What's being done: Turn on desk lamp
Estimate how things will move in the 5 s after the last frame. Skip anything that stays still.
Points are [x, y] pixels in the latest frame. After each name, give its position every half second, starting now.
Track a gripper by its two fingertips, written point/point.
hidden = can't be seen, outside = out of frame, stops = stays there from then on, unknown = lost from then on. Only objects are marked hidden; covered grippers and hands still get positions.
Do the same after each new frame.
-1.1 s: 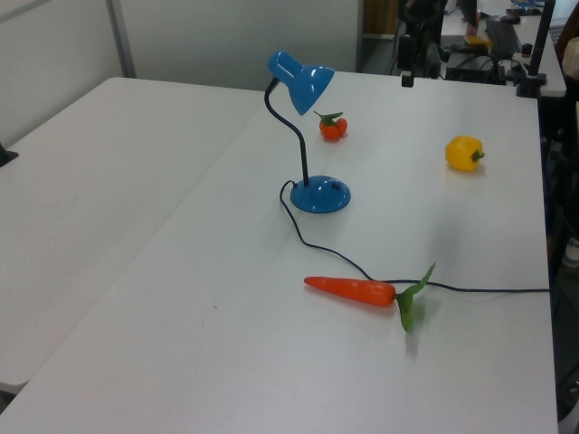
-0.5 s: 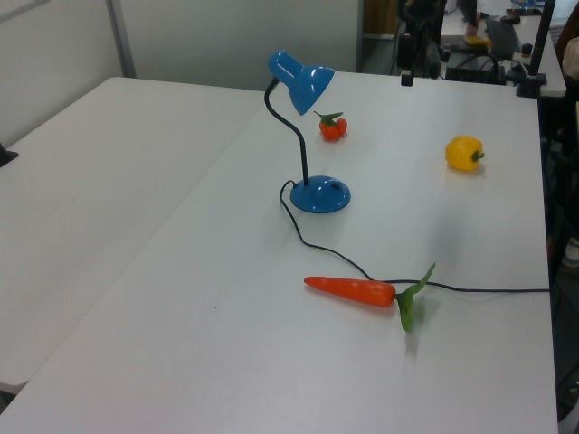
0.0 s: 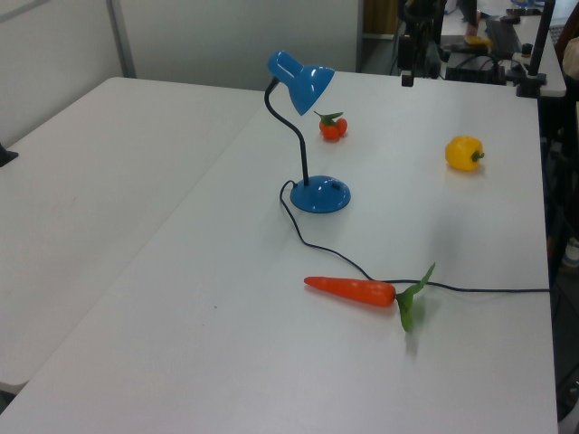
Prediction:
black robot gripper: [407, 85]/[405, 69] [412, 84]/[411, 79] [406, 108]/[406, 105] [397, 139]/[397, 136] [371, 169]/[371, 166] [346, 178]/[347, 175] [336, 181]/[337, 178] stops

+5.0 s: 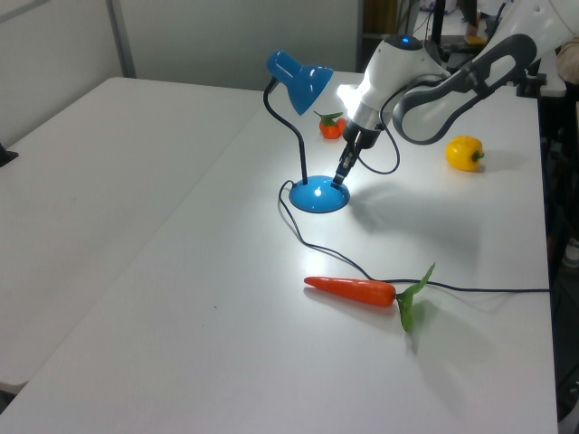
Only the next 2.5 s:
black robot gripper: [336, 184]/[337, 182] [369, 163]/[369, 160] [394, 125]/[394, 122] [407, 92]/[407, 89] [413, 81]/[412, 76] [418, 67]/[415, 48]

